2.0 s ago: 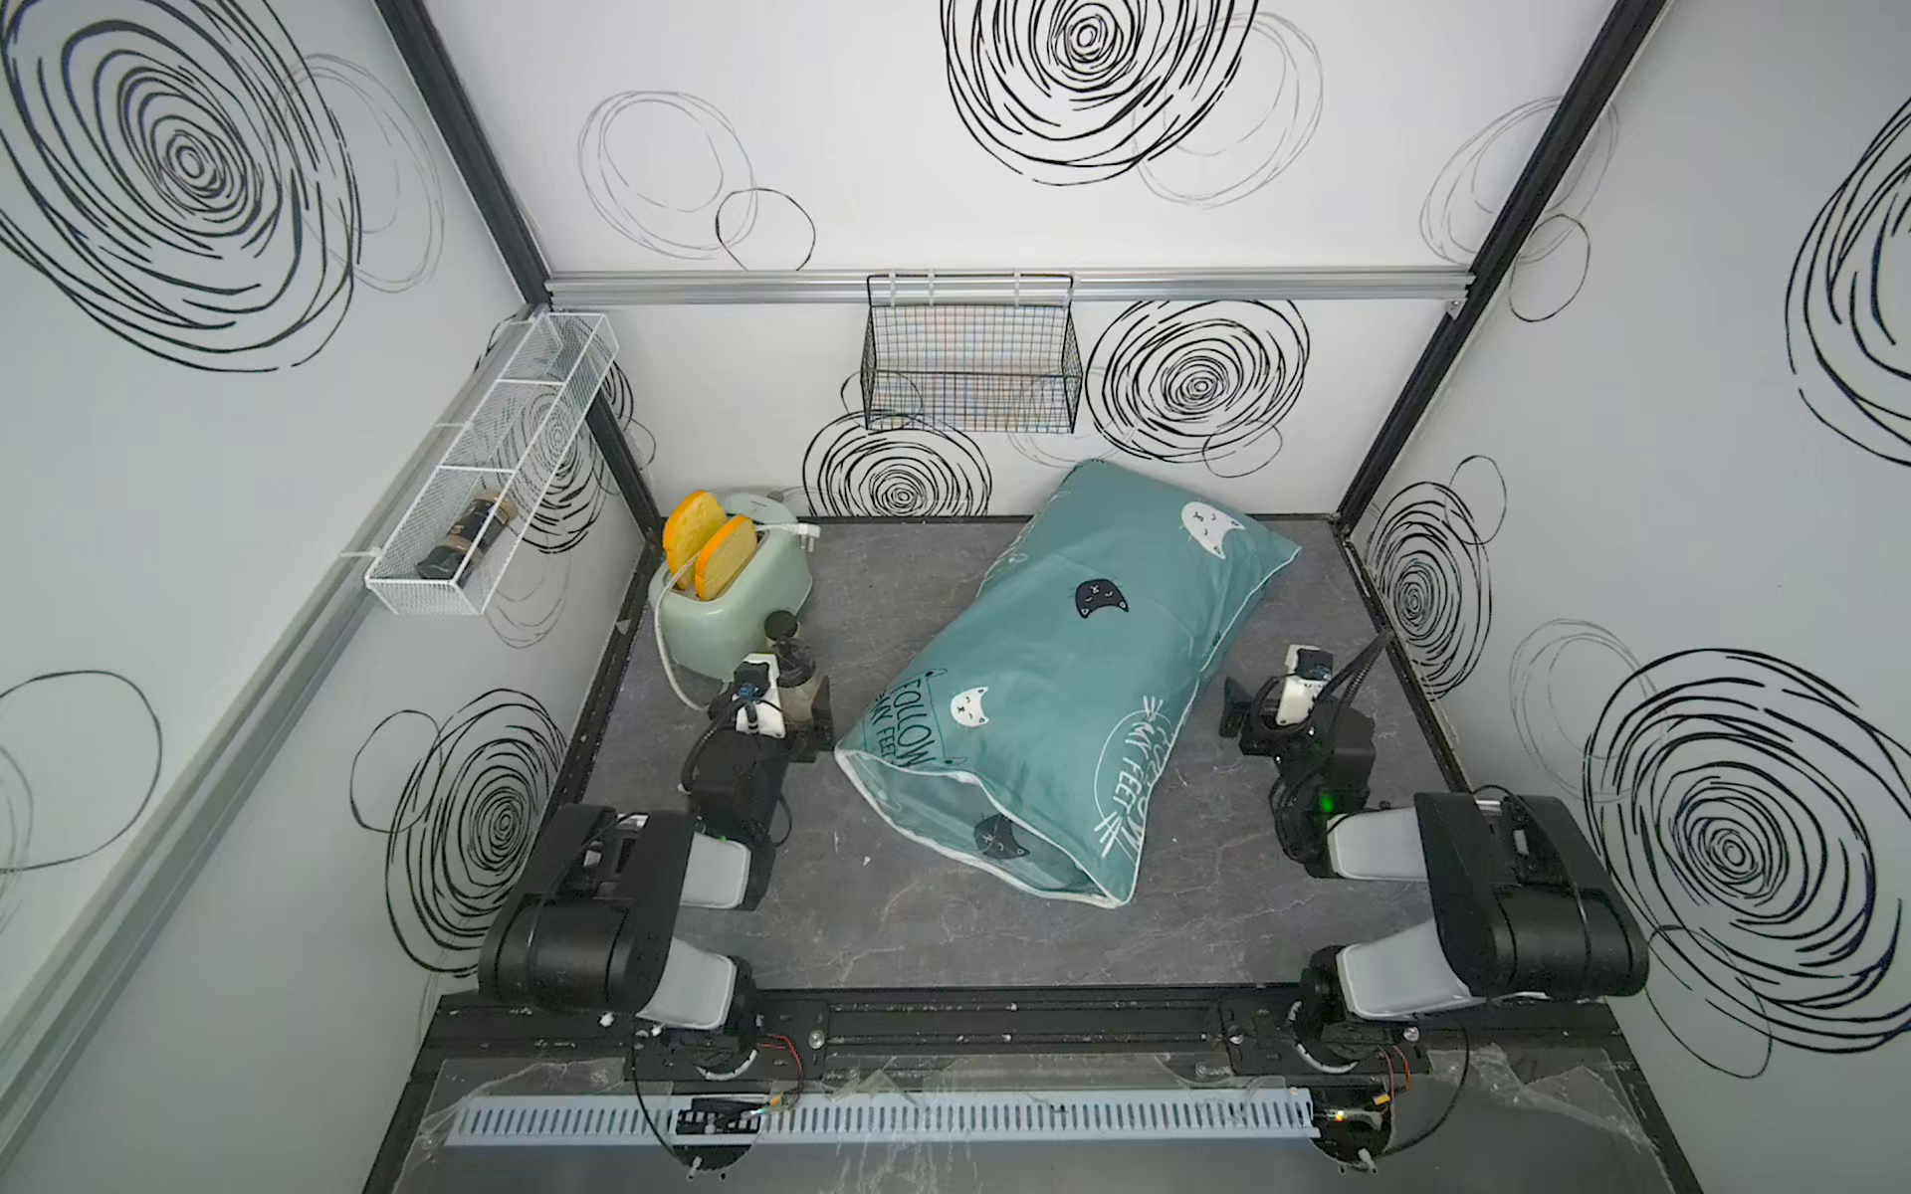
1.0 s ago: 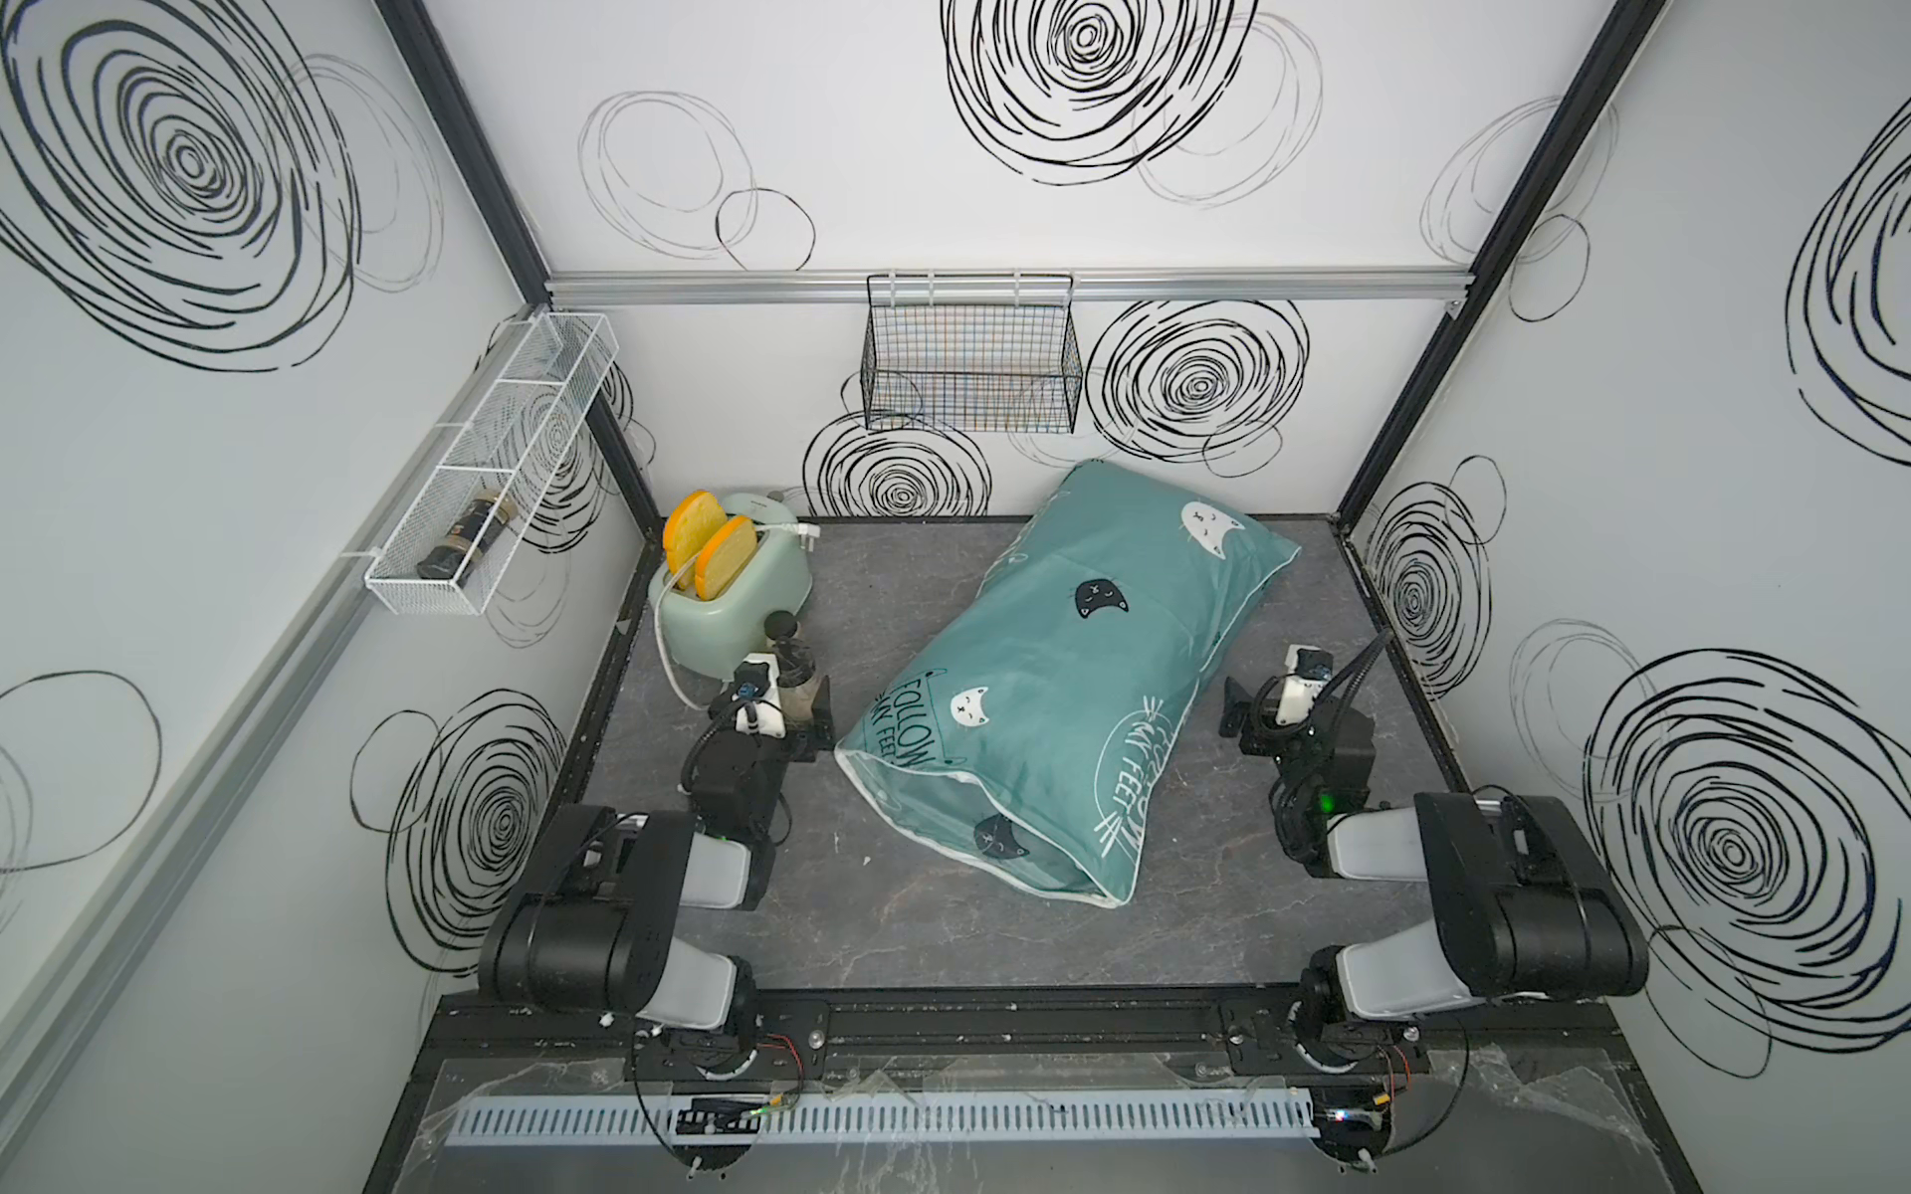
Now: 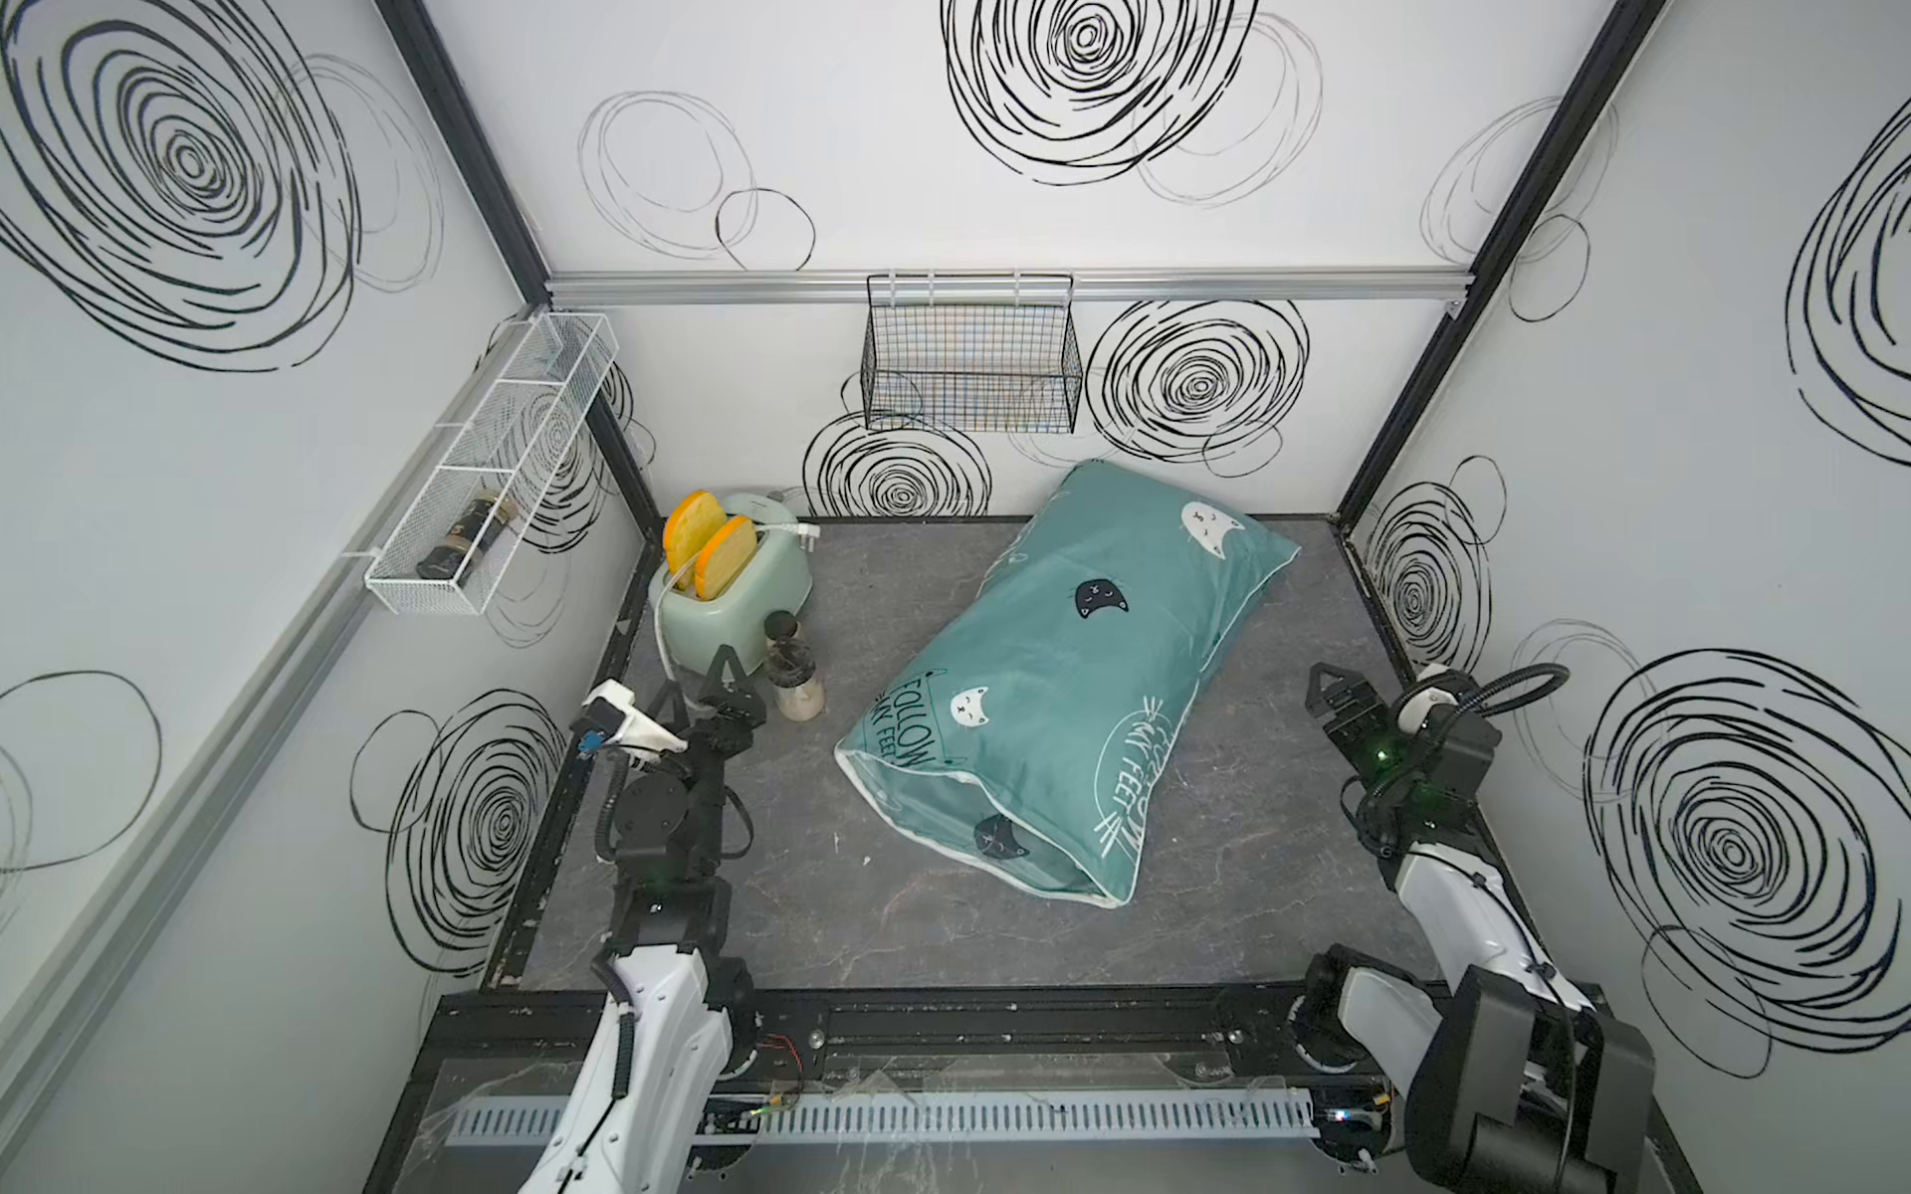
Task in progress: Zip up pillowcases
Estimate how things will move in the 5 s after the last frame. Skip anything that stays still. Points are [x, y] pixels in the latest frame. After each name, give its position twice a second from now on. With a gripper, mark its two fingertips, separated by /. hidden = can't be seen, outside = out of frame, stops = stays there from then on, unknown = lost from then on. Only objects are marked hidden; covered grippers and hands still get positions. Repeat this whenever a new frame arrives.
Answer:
teal cat-print pillow: [1066, 678] [1066, 678] [1068, 676] [1082, 663] [1094, 644] [1087, 655] stops
left gripper: [666, 675]/[735, 654] [848, 716]/[875, 704] [976, 770]/[1002, 756] [1012, 757]/[1045, 756] [1023, 756]/[1060, 755] [1035, 779]/[1076, 787] [1050, 828]/[1089, 852] [1085, 893]/[1124, 923] [1115, 894]/[1153, 924] [1128, 879]/[1159, 912] [1141, 869]/[1161, 881]
right gripper: [1311, 678]/[1329, 660] [1158, 704]/[1185, 698] [1127, 737]/[1151, 728] [1135, 728]/[1159, 719] [1150, 689]/[1174, 680] [1155, 692]/[1176, 683] [1173, 742]/[1194, 731] [1170, 833]/[1187, 826] [1167, 851]/[1179, 840] stops

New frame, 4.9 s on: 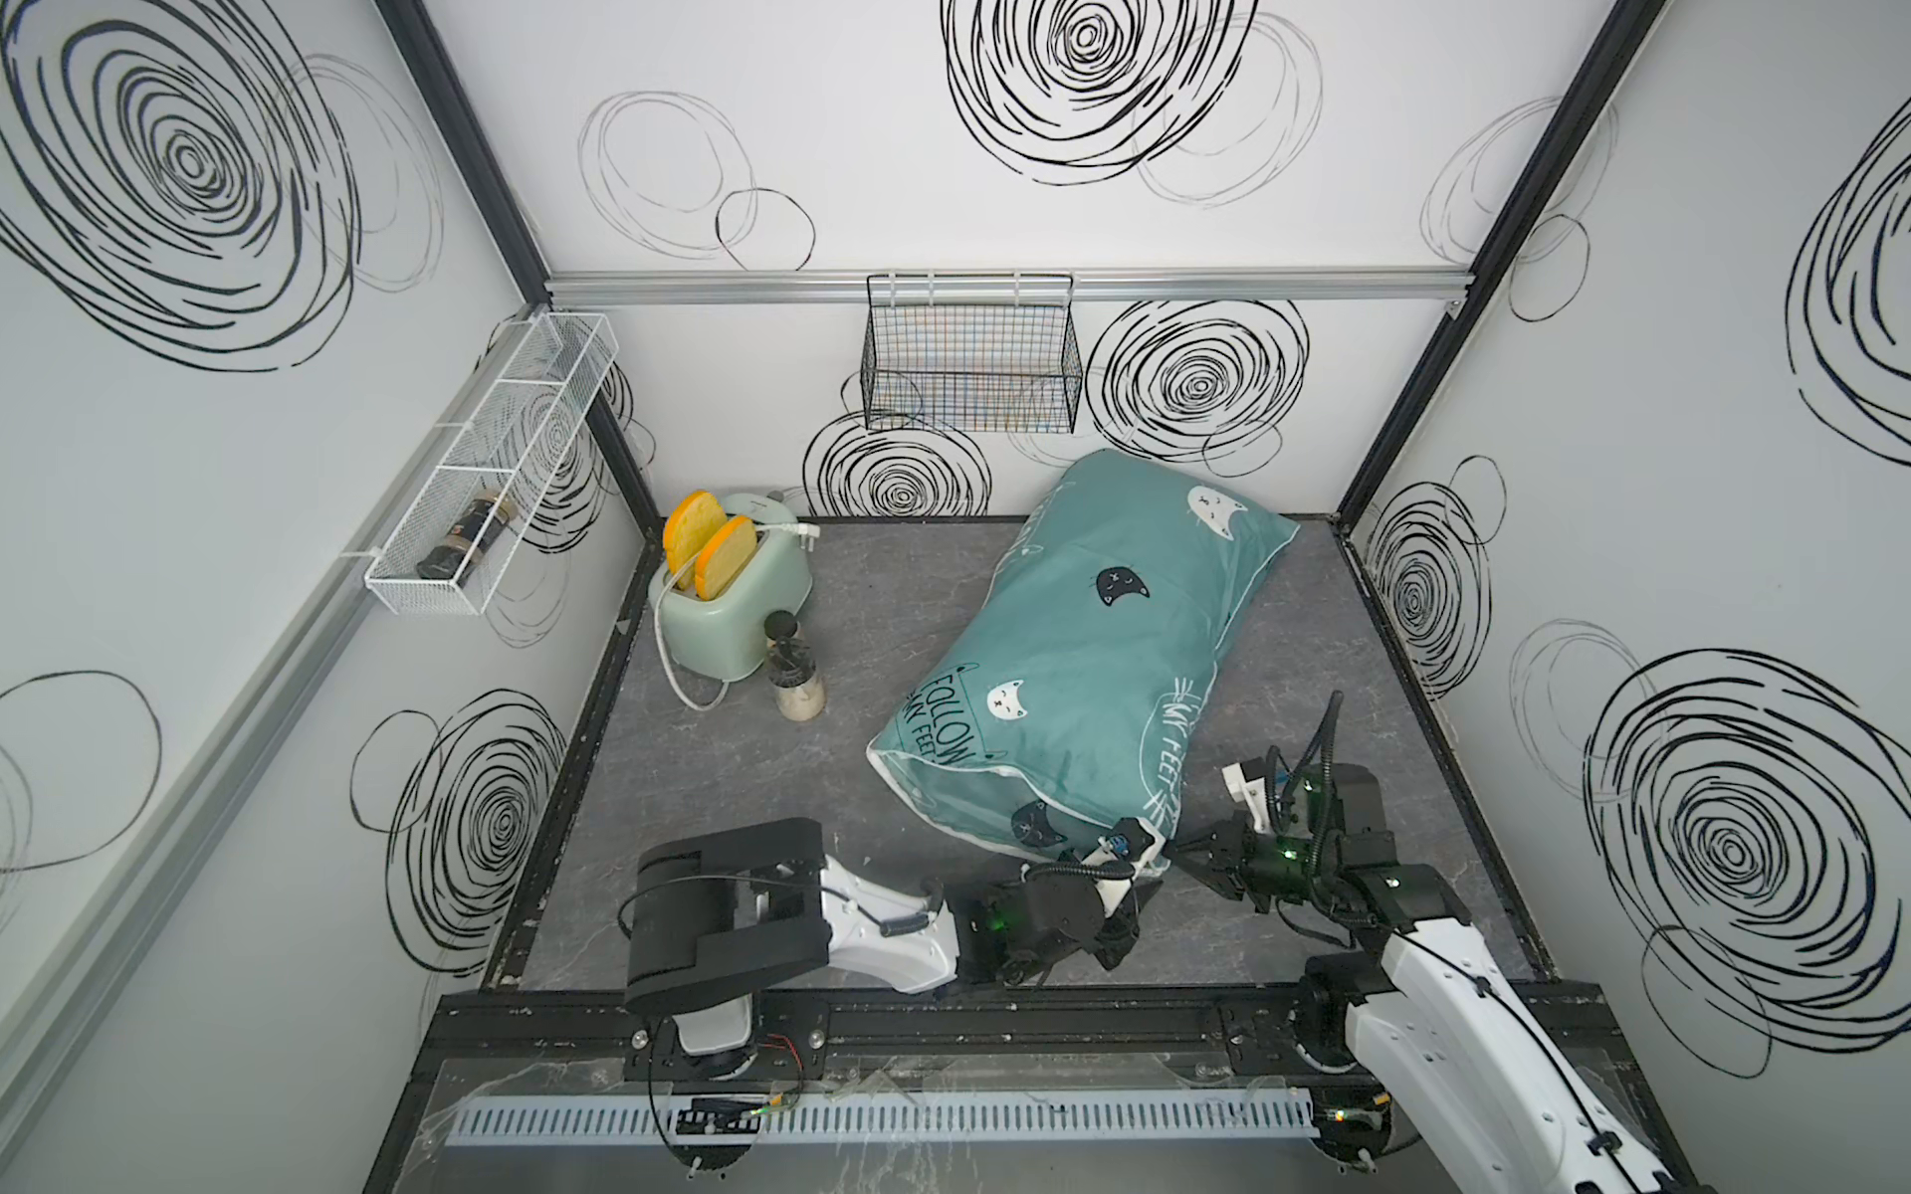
left gripper: [1141, 869]/[1162, 881] [1144, 872]/[1158, 884] [1144, 872]/[1156, 881] [1154, 866]/[1163, 875] [1158, 866]/[1165, 872] [1158, 866]/[1165, 872] [1156, 866]/[1162, 872] [1140, 860]/[1146, 866] [1088, 831]/[1094, 837] [1009, 797]/[1014, 803] [935, 778]/[941, 784]
right gripper: [1165, 854]/[1170, 848] [1165, 854]/[1170, 848] [1165, 854]/[1170, 848] [1167, 854]/[1173, 848] [1167, 854]/[1174, 848] [1167, 854]/[1174, 848] [1165, 851]/[1171, 845] [1167, 851]/[1173, 845] [1183, 835]/[1189, 829] [1210, 803]/[1216, 797] [1219, 805]/[1225, 799]

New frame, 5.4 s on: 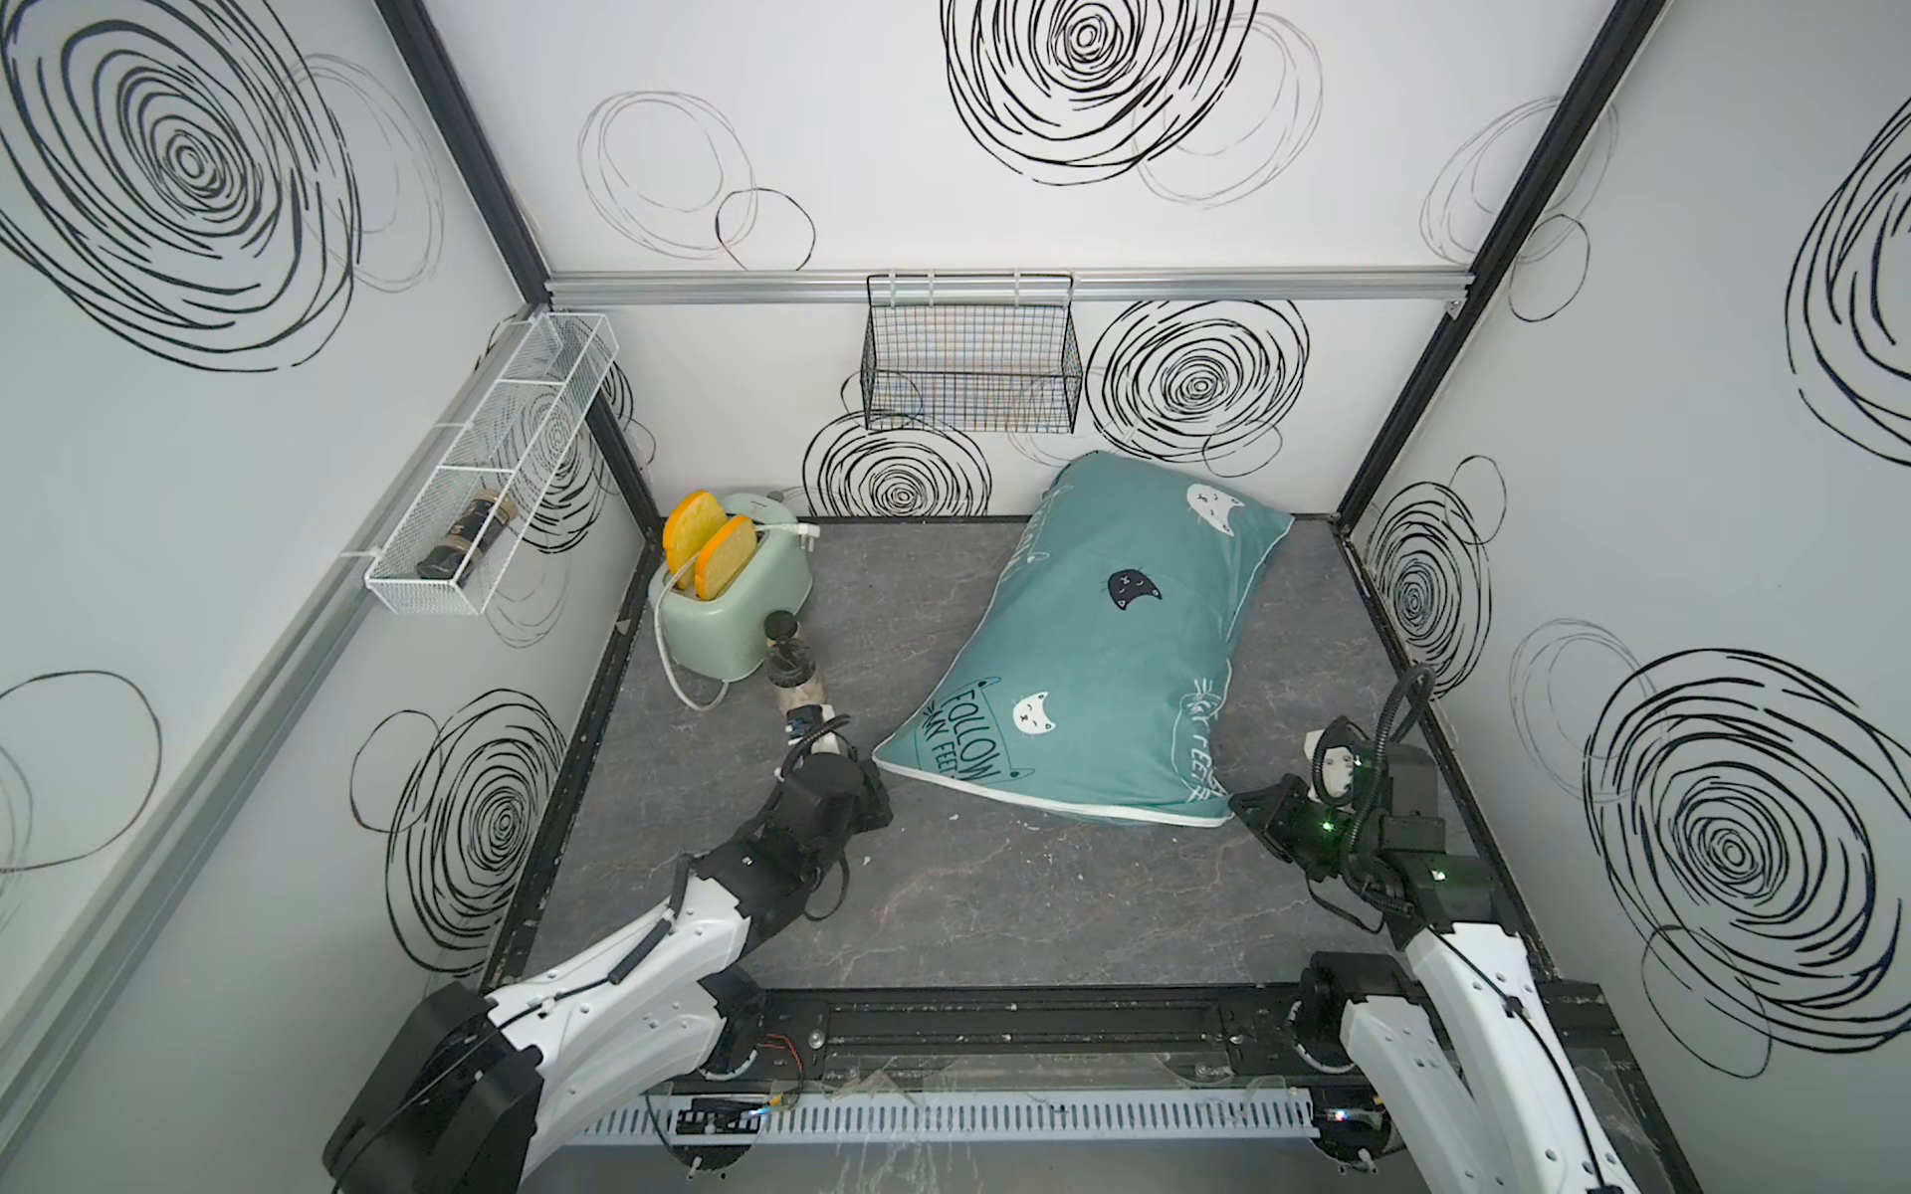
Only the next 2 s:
left gripper: [872, 761]/[878, 767] [861, 754]/[880, 760] [830, 717]/[862, 715] [752, 660]/[815, 660] [729, 676]/[812, 679]
right gripper: [1227, 806]/[1233, 800] [1222, 799]/[1237, 788] [1232, 749]/[1252, 742] [1255, 693]/[1276, 662] [1247, 687]/[1300, 654]

